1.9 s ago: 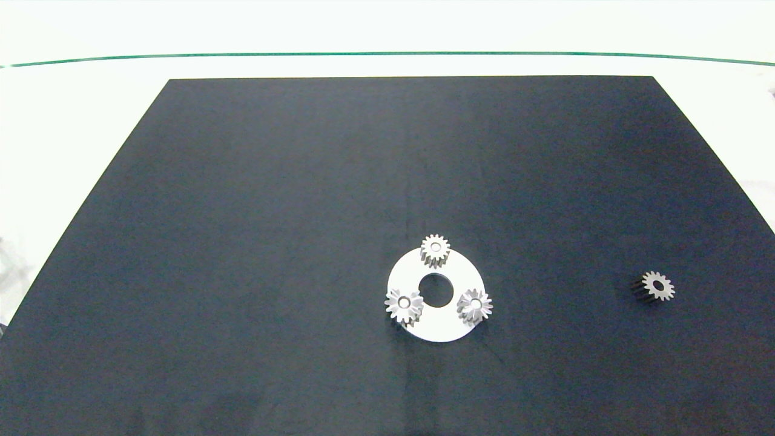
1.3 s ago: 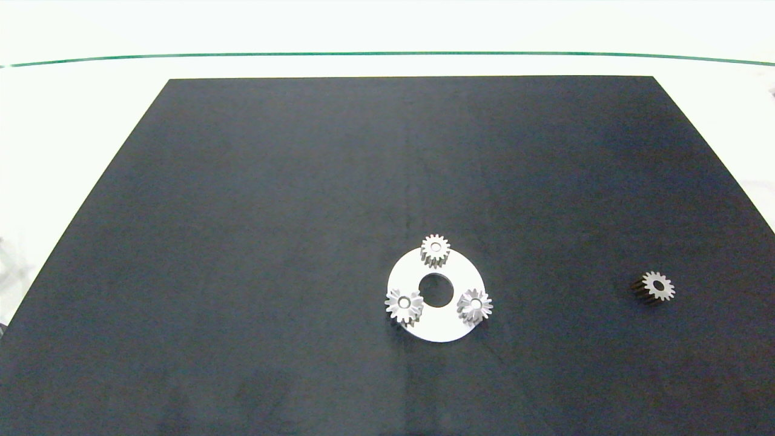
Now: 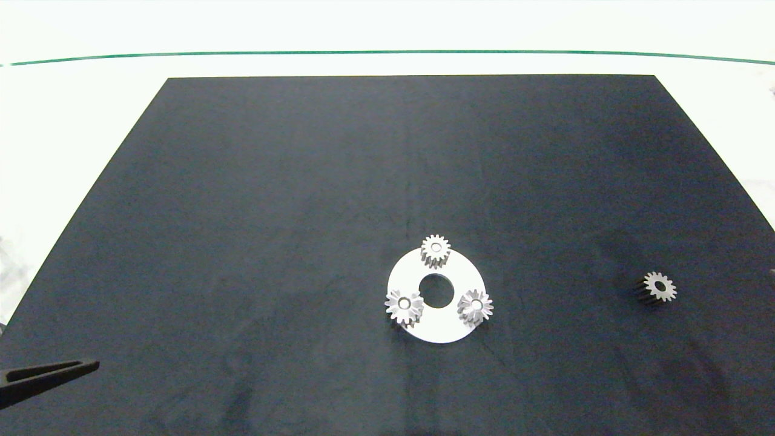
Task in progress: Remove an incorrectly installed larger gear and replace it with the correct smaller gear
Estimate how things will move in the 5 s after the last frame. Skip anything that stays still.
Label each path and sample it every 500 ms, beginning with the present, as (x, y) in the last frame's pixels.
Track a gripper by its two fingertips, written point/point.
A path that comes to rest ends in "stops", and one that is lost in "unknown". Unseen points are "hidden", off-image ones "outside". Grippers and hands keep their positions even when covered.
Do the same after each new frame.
robot's left gripper: (92, 364)/outside (136, 332)/(184, 424) (200, 299)/(247, 381) (271, 294)/(321, 369) (325, 287)/(379, 355) (347, 283)/(401, 346) (363, 282)/(415, 344) (373, 281)/(423, 342) (381, 279)/(429, 338) (386, 276)/(435, 333) (387, 283)/(429, 334)
robot's right gripper: outside (744, 267)/outside (733, 262)/outside (725, 252)/outside stops

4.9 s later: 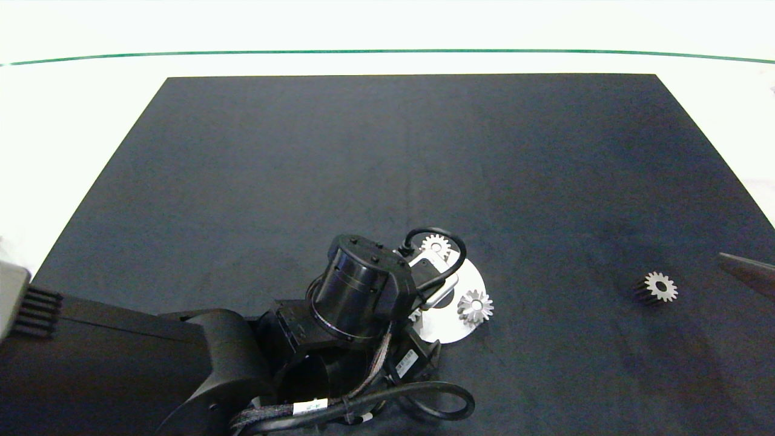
robot's left gripper: (387, 283)/(430, 337) (390, 282)/(426, 326) (396, 285)/(424, 320) (399, 291)/(420, 317) (402, 296)/(416, 313) (402, 300)/(412, 313) (401, 299)/(412, 312) (401, 296)/(412, 309) (398, 290)/(409, 304) (396, 294)/(407, 307) (380, 273)/(429, 333)

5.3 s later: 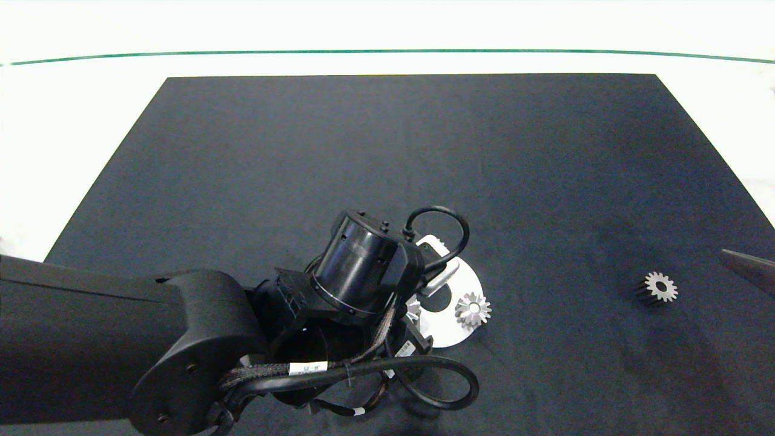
robot's left gripper: (380, 277)/(428, 337) (382, 281)/(428, 340) (384, 287)/(422, 336) (386, 288)/(417, 328) (386, 292)/(410, 322) (389, 296)/(407, 318) (393, 303)/(403, 316) (395, 306)/(401, 314) (391, 310)/(397, 318) (389, 311)/(396, 319) (390, 303)/(397, 311)

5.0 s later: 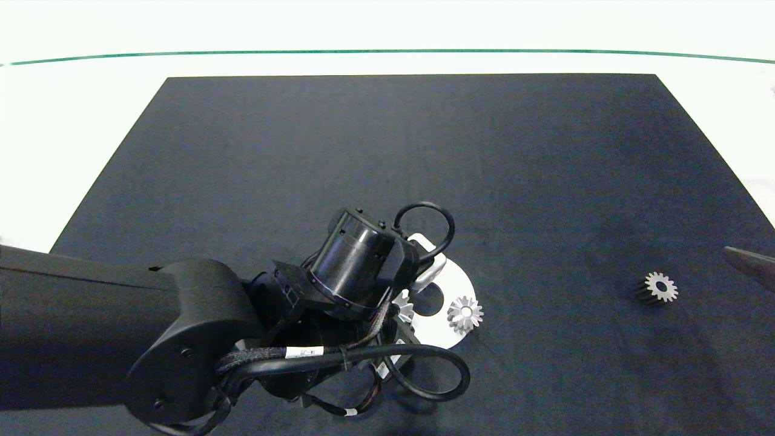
larger silver gear: (396, 309) (355, 278) (313, 246) (287, 252) (273, 258) (266, 265) (266, 272) stops
robot's left gripper: (390, 303)/(397, 311) (369, 275)/(376, 282) (304, 247)/(312, 252) (272, 256)/(280, 260) (244, 252)/(295, 277) (235, 255)/(292, 281) (220, 248)/(280, 275) (163, 229)/(236, 254) (117, 219)/(201, 244) (107, 228)/(193, 254) (108, 235)/(193, 262)
robot's right gripper: (730, 248)/outside (734, 247)/outside (738, 247)/outside (733, 250)/outside (730, 252)/outside (726, 258)/outside (712, 265)/outside (672, 290)/(750, 285) (667, 289)/(744, 289) (645, 286)/(716, 287) (643, 290)/(709, 291)

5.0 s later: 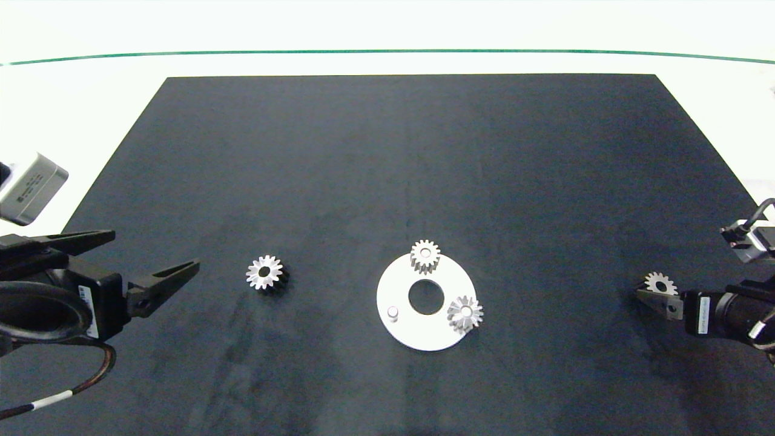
smaller silver gear: (656, 288) (661, 288) (665, 287) (669, 287) (672, 286) (672, 286) (673, 286) (663, 275) (607, 281) (550, 287) (485, 297)
robot's left gripper: (108, 235)/(193, 262) (109, 239)/(193, 266) (111, 244)/(194, 272) (111, 249)/(195, 277) (112, 253)/(195, 282) (112, 257)/(194, 285) (113, 264)/(195, 292) (115, 276)/(196, 306) (104, 274)/(188, 303) stops
robot's right gripper: (643, 290)/(709, 291) (648, 290)/(703, 291) (652, 285)/(696, 286) (657, 285)/(690, 287) (660, 284)/(682, 285) (665, 286)/(676, 287) (667, 284)/(679, 284) (654, 274)/(665, 273) (595, 290)/(605, 286) (545, 294)/(554, 288) (477, 299)/(487, 291)

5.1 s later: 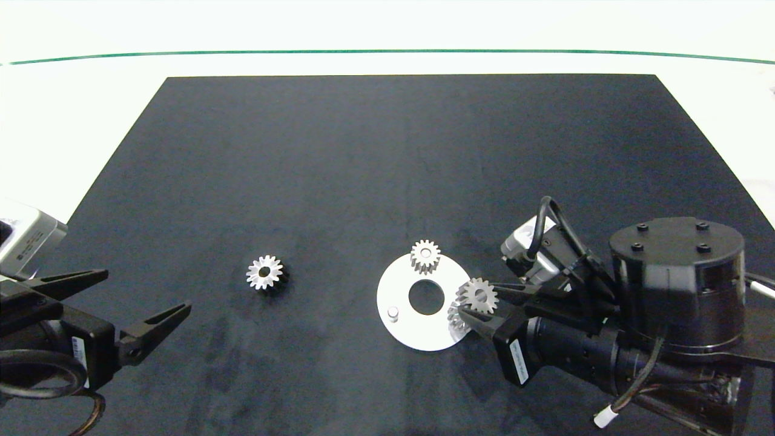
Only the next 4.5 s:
smaller silver gear: (476, 298) (440, 296) (411, 306) (402, 306) (393, 306) (392, 305) (394, 303) stops
robot's left gripper: (100, 274)/(184, 302) (78, 265)/(167, 290) (55, 258)/(150, 282) (52, 258)/(148, 282) (51, 259)/(147, 283) (51, 263)/(147, 287) (52, 265)/(147, 289) stops
robot's right gripper: (471, 300)/(480, 292) (434, 297)/(443, 290) (402, 310)/(412, 301) (389, 311)/(398, 303) (382, 310)/(391, 302) (389, 312)/(398, 304) (391, 307)/(400, 300) (366, 326)/(421, 279) (366, 325)/(421, 278) (360, 307)/(418, 262)

